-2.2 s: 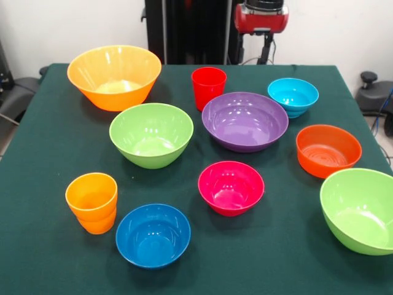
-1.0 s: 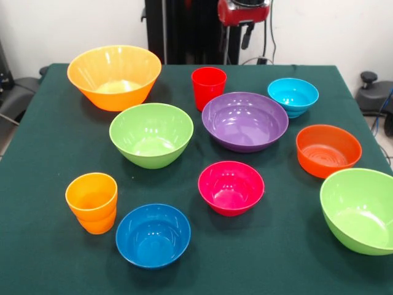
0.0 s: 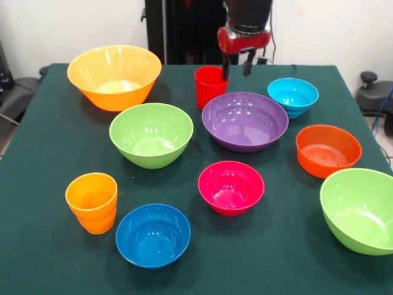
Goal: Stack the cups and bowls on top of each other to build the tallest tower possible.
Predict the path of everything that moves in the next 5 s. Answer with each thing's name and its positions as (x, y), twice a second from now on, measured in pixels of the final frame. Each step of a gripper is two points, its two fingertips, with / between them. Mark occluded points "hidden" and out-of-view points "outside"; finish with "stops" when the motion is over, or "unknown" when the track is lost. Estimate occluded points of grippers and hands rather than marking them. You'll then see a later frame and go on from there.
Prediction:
red cup: (211, 88) (225, 84) (231, 87) (228, 85) (222, 84) (211, 86) (198, 89) (197, 89) (183, 87) (173, 85) (173, 85)
wide purple bowl: (245, 122) (248, 126) stops
gripper: (247, 75)/(231, 79) (254, 89)/(239, 94) (257, 90)/(242, 95) (252, 86)/(237, 90) (246, 83)/(232, 88) (232, 82)/(217, 86) (226, 71)/(210, 76) (226, 69)/(210, 73) (226, 73)/(212, 78) (235, 75)/(221, 80) (243, 77)/(228, 83)

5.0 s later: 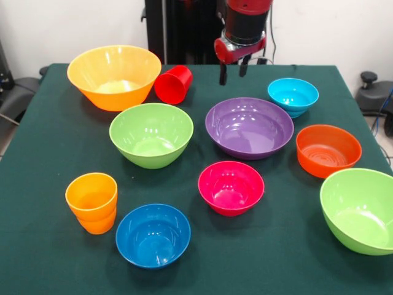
red cup: (173, 85) (173, 85) (173, 85) (173, 85) (171, 84) (165, 81) (163, 78) stops
large light orange bowl: (114, 77) (114, 77) (114, 77) (114, 77) (113, 77) (108, 77) stops
gripper: (243, 77)/(229, 83) (240, 81)/(226, 87) (229, 90)/(213, 96) (215, 92)/(199, 97) (189, 85)/(172, 89) (182, 83)/(166, 86) (185, 83)/(170, 87) (185, 81)/(170, 85) (186, 79)/(171, 83) (179, 80)/(179, 80) (180, 80)/(180, 80)

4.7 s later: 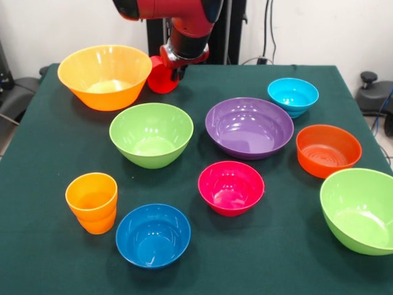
red cup: (163, 75) (163, 75) (168, 79) (169, 80) (178, 80) (189, 78) (205, 77) (221, 77) (221, 69) (187, 53) (191, 48)
gripper: (180, 80)/(180, 80) (180, 81)/(180, 81) (185, 83)/(185, 83) (188, 84)/(188, 84) (194, 83)/(194, 83) (208, 79)/(208, 79) (223, 75)/(223, 75) (245, 80)/(245, 80) (242, 65)/(242, 65) (209, 47)/(209, 47) (216, 41)/(216, 41)

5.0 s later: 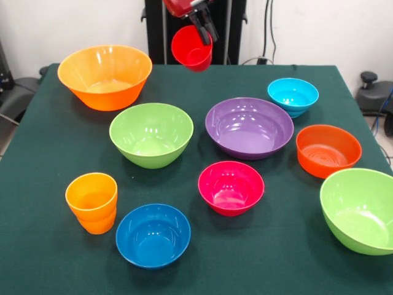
red cup: (192, 48) (204, 55) (205, 60) (194, 62) (195, 66) (200, 68) (202, 71) (202, 72) (202, 70) (204, 68) (207, 67)
gripper: (216, 41)/(216, 41) (227, 44)/(227, 44) (228, 48)/(228, 48) (214, 51)/(214, 51) (216, 55)/(216, 55) (221, 57)/(221, 57) (222, 59)/(222, 59) (222, 61)/(222, 61) (221, 60)/(221, 60) (223, 57)/(223, 57) (227, 54)/(227, 54)

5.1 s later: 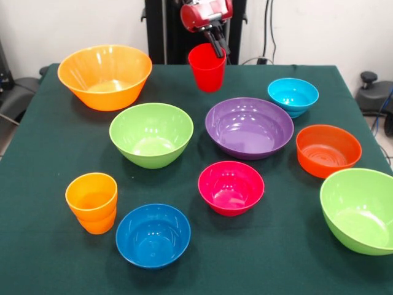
red cup: (207, 67) (201, 77) (201, 89) (207, 95) (209, 100) (201, 106) (199, 112) (199, 114) (198, 114) stops
wide purple bowl: (249, 128) (249, 128) (251, 129) (260, 132) (263, 134) stops
small dark orange bowl: (329, 151) (329, 151) (329, 151) (336, 153) (339, 153) stops
gripper: (228, 54)/(228, 54) (223, 62)/(223, 62) (222, 76)/(222, 76) (229, 83)/(229, 83) (230, 87)/(230, 87) (223, 93)/(223, 93) (219, 100)/(219, 100) (219, 102)/(219, 102) (218, 103)/(218, 103) (218, 103)/(218, 103) (214, 101)/(214, 101)

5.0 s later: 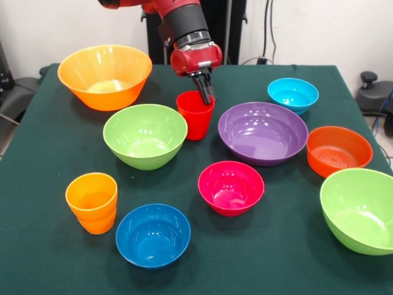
red cup: (195, 114) (192, 111) (191, 105) (196, 103) (197, 102) (199, 99) (195, 96) (199, 96) stops
gripper: (214, 101)/(214, 101) (210, 97)/(210, 97) (209, 91)/(209, 91) (212, 89)/(212, 89) (212, 89)/(212, 89) (218, 86)/(218, 86) stops

